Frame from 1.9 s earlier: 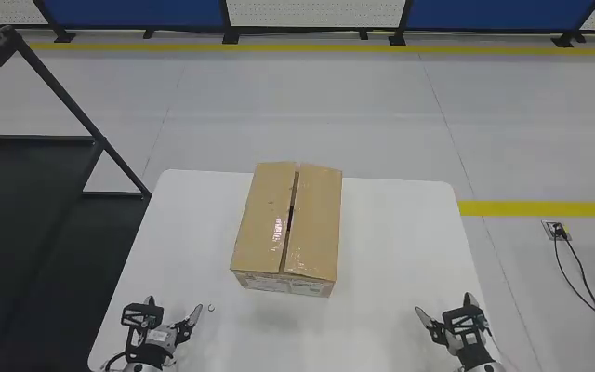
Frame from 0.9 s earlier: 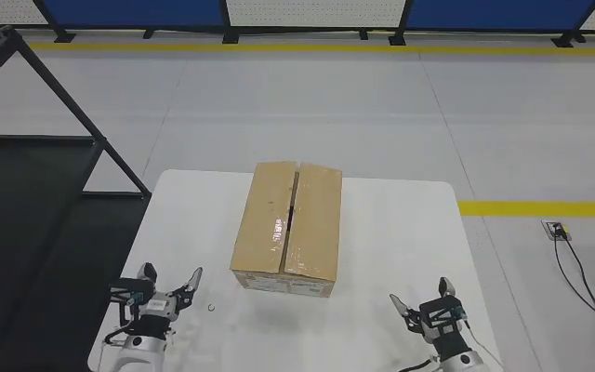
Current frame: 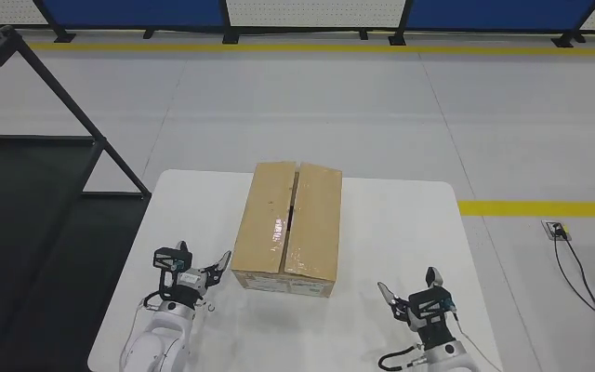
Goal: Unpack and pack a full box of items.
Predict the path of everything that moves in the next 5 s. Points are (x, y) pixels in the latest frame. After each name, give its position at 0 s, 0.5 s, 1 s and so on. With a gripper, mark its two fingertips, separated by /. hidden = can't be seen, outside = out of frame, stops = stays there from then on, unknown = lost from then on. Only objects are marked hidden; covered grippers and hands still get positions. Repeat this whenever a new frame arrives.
brown cardboard box: (290, 231) (295, 231) (300, 231) (302, 232) (305, 231) (312, 229) stops
robot's left gripper: (179, 244)/(233, 254) (192, 246)/(244, 261) (212, 249)/(263, 271) (204, 252)/(255, 271) (224, 253)/(274, 280) (253, 252)/(300, 287) (244, 245)/(293, 277) (148, 248)/(205, 252) (140, 256)/(196, 256) stops
robot's right gripper: (375, 286)/(433, 268) (372, 290)/(429, 268) (377, 291)/(435, 270) (376, 294)/(434, 272) (380, 295)/(438, 275) (388, 293)/(448, 275) (378, 308)/(436, 277) (338, 320)/(393, 284) (303, 314)/(363, 288) (291, 311)/(349, 284) (294, 293)/(352, 275)

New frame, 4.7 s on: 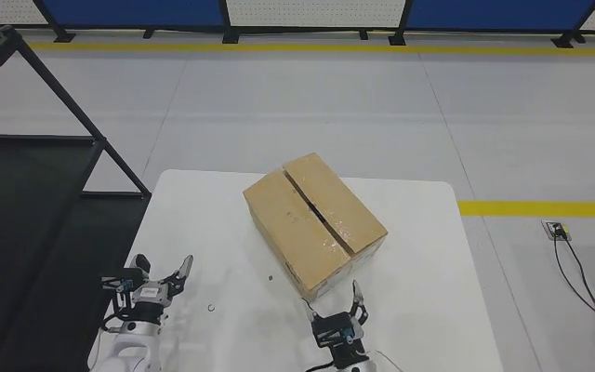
brown cardboard box: (314, 226) (315, 224) (317, 218) (319, 215) (320, 215) (320, 215) (320, 215) (320, 215) (320, 215) (322, 219) (324, 233)
robot's right gripper: (298, 301)/(358, 280) (299, 287)/(358, 272) (325, 275)/(385, 269) (344, 269)/(403, 264) (329, 284)/(385, 260) (356, 227)/(400, 222) (354, 221)/(391, 218) (364, 217)/(384, 220) (360, 218)/(370, 220) (360, 231)/(360, 231) (359, 255)/(359, 255)

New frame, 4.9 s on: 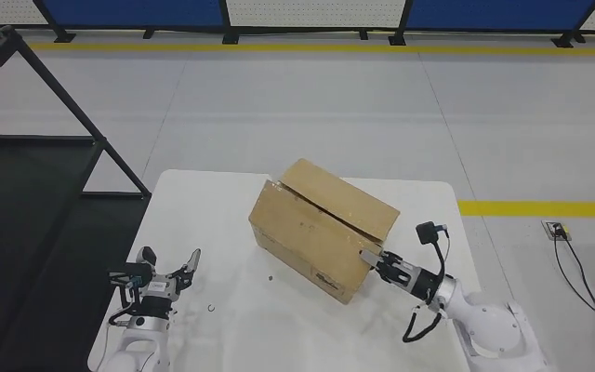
brown cardboard box: (324, 231) (320, 244) (319, 249) (319, 249) (319, 249) (321, 251) (323, 253) (318, 253) stops
clear tape strip: (274, 173) (271, 181) (270, 184) (270, 184) (270, 184) (268, 186) (260, 190) (238, 200) (231, 207) stops
robot's left gripper: (143, 249)/(202, 251) (141, 248)/(200, 250) (146, 241)/(205, 248) (175, 218)/(229, 239) (189, 214)/(240, 238) (208, 216)/(253, 245) (212, 222)/(257, 253) (212, 230)/(258, 261) (200, 234)/(249, 261) (180, 221)/(231, 240) (185, 214)/(231, 236)
robot's right gripper: (359, 250)/(359, 250) (359, 272)/(359, 272) (377, 291)/(377, 271) (404, 319)/(407, 288) (406, 292)/(408, 275) (409, 255)/(408, 260) (393, 235)/(391, 244) (380, 222)/(382, 232) (392, 215)/(392, 224) (429, 245)/(423, 235) (435, 249)/(428, 237)

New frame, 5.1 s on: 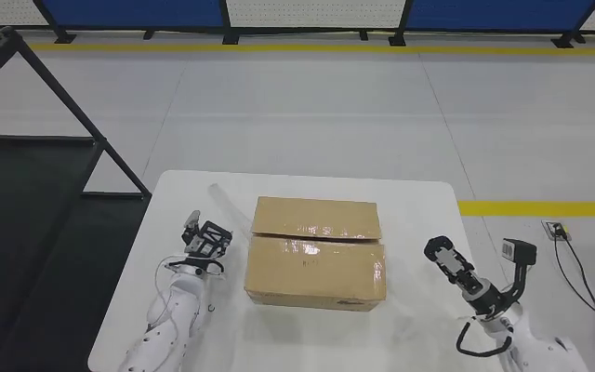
clear tape strip: (231, 207) (229, 207) (216, 215) (201, 228) (194, 244) (193, 257) stops
robot's left gripper: (190, 210)/(233, 234) (197, 192)/(238, 213) (165, 195)/(214, 206) (135, 221)/(189, 223) (116, 252)/(173, 246) (89, 278)/(149, 269) (68, 296)/(132, 281) (68, 276)/(148, 263) (87, 267)/(166, 262) (132, 245)/(198, 259) (135, 247)/(199, 264)
robot's right gripper: (440, 252)/(431, 240) (448, 260)/(439, 248) (437, 251)/(430, 241) (427, 243)/(420, 234) (420, 239)/(413, 229) (412, 235)/(407, 225) (406, 231)/(401, 221) (396, 242)/(392, 233) (397, 246)/(392, 237) (394, 247)/(388, 244) (393, 260)/(373, 250)

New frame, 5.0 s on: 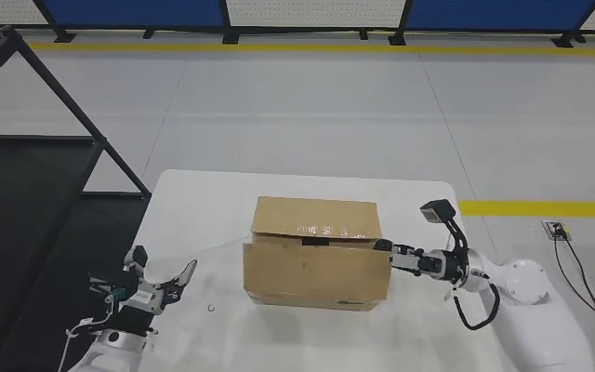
brown cardboard box: (316, 254) (315, 266) (315, 274) (315, 274) (315, 274) (315, 273) (315, 266) stops
robot's left gripper: (135, 247)/(199, 264) (180, 257)/(233, 301) (198, 273)/(242, 324) (199, 271)/(243, 318) (199, 271)/(243, 318) (199, 271)/(243, 318) (199, 271)/(243, 318) (199, 271)/(243, 318) (200, 271)/(244, 318) (200, 273)/(244, 319) (199, 270)/(244, 314)
robot's right gripper: (393, 260)/(373, 250) (382, 330)/(365, 298) (374, 333)/(362, 304) (387, 292)/(365, 280) (366, 237)/(361, 255) (365, 211)/(357, 231) (359, 166)/(357, 190) (352, 159)/(356, 183) (352, 151)/(359, 181) (348, 155)/(359, 186) (352, 150)/(358, 180)

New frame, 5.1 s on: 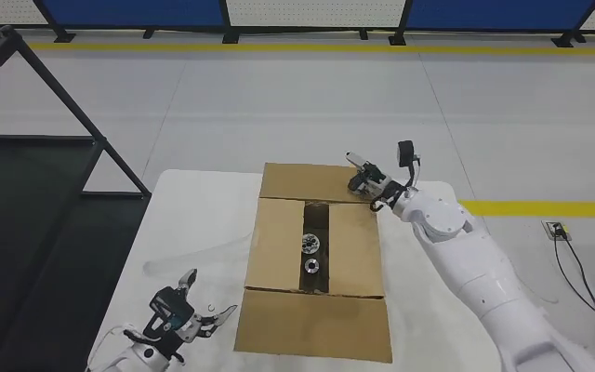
robot's left gripper: (190, 267)/(238, 310) (145, 257)/(200, 283) (142, 258)/(198, 281) (166, 256)/(219, 282) (161, 254)/(216, 280) (133, 256)/(192, 273) (129, 251)/(189, 268) (116, 257)/(175, 275) (135, 252)/(192, 272) (150, 250)/(205, 271) (148, 251)/(204, 272)
robot's right gripper: (348, 152)/(353, 180) (307, 209)/(321, 225) (300, 219)/(316, 235) (280, 226)/(300, 241) (264, 213)/(282, 226) (240, 215)/(258, 224) (233, 213)/(248, 228) (213, 211)/(231, 226) (208, 216)/(227, 231) (216, 221)/(233, 235) (218, 222)/(237, 236)

